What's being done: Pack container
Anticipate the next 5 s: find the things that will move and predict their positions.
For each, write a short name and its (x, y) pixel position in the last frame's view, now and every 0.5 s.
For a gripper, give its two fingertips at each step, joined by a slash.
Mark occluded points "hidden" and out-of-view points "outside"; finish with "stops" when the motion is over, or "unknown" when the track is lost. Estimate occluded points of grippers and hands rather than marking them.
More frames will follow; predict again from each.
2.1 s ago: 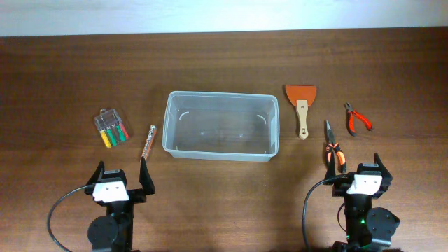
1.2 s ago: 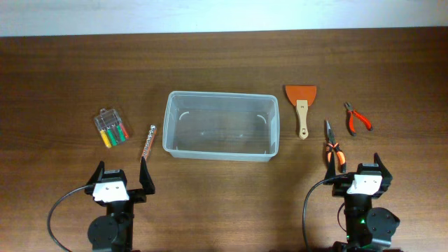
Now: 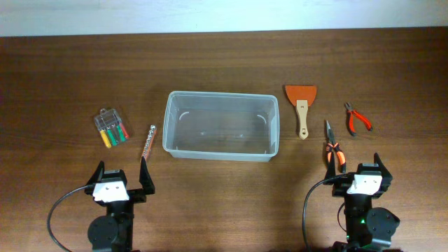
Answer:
robot's left gripper: (104, 162)/(141, 158) (104, 162)/(141, 158) (104, 162)/(141, 158) (104, 162)/(141, 158) (104, 162)/(141, 158) (104, 162)/(141, 158) (104, 162)/(141, 158) (100, 161)/(139, 155) (82, 100)/(124, 97) (92, 78)/(131, 77) (93, 87)/(131, 86)
robot's right gripper: (334, 153)/(373, 154) (334, 153)/(373, 154) (334, 153)/(373, 154) (334, 153)/(373, 154) (334, 153)/(373, 154) (334, 153)/(373, 154) (334, 153)/(373, 154) (336, 150)/(377, 151) (344, 107)/(385, 104) (348, 74)/(388, 66) (337, 96)/(372, 92)

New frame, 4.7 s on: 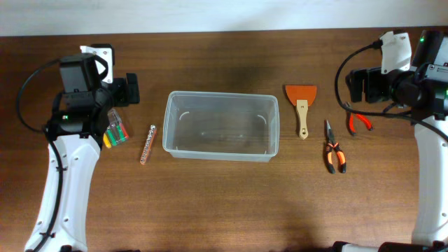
orange scraper with wooden handle: (302, 109) (302, 109) (302, 109) (302, 109) (302, 109) (302, 109) (302, 109) (302, 109) (302, 109) (303, 104) (306, 85)
robot's left gripper: (93, 80)/(131, 79) (93, 90)/(131, 88) stops
robot's right gripper: (347, 79)/(386, 72) (330, 109)/(362, 109) (334, 122)/(357, 122) (306, 119)/(332, 115) (298, 123)/(322, 120) (292, 116)/(316, 115) (294, 117)/(314, 116) (294, 120)/(313, 119) (294, 125)/(312, 124) (298, 126)/(309, 125) (303, 123)/(305, 123)

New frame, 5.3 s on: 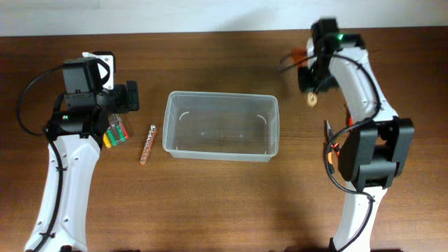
orange scraper with wooden handle: (309, 74) (288, 56) (224, 87) (218, 111) (222, 121) (225, 131) (226, 136) stops
robot's right gripper: (309, 89)/(310, 89) (295, 77)/(296, 76) (242, 103)/(242, 102) (237, 122)/(238, 121) (240, 137)/(240, 136) (239, 140)/(240, 135) (237, 143)/(241, 133) (248, 97)/(259, 86) (336, 73)/(351, 71) (359, 103)/(374, 103) (338, 137)/(351, 136)

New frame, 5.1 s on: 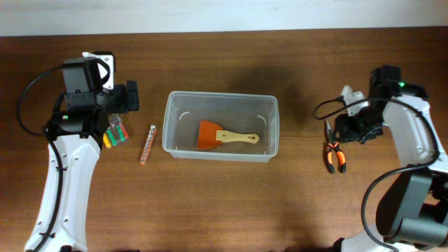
orange and black long-nose pliers: (334, 148) (334, 148) (334, 148) (334, 148) (334, 148) (338, 137) (337, 88) (270, 80) (240, 116) (230, 132) (229, 135)
robot's right gripper: (334, 138)/(347, 136) (325, 155)/(339, 153) (325, 154)/(339, 153) (323, 157)/(335, 157) (323, 159)/(334, 159) (327, 159)/(330, 159) (343, 86)/(346, 85) (258, 90)/(259, 89) (240, 131)/(240, 131) (237, 140)/(238, 140) (234, 150)/(238, 141)

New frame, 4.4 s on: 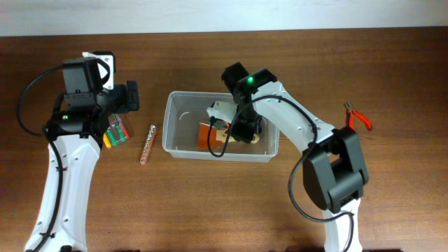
robot's right gripper: (238, 138)/(238, 137) (234, 149)/(237, 140) (227, 111)/(233, 99) (332, 70)/(346, 65) (358, 103)/(370, 102) (347, 118)/(359, 116) (344, 123)/(355, 121) (344, 124)/(355, 123) (345, 121)/(356, 119) (342, 126)/(353, 125) (348, 129)/(348, 129)

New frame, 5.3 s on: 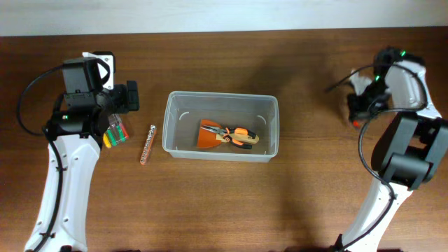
small red-handled cutters: (359, 113) (335, 65) (256, 91) (224, 123) (224, 137) stops
robot's left gripper: (93, 90)/(131, 89) (93, 90)/(131, 89) (93, 90)/(131, 89) (93, 90)/(131, 89) (93, 90)/(131, 89) (93, 90)/(131, 89) (93, 90)/(131, 89) (93, 90)/(131, 89) (95, 99)/(133, 98) (120, 122)/(144, 125) (134, 132)/(146, 134)
robot's right gripper: (352, 118)/(352, 118) (319, 73)/(320, 73) (243, 104)/(243, 104) (227, 127)/(227, 127) (232, 146)/(233, 143) (229, 149)/(235, 135) (257, 73)/(284, 56) (366, 64)/(405, 67) (381, 66)/(420, 72) stops

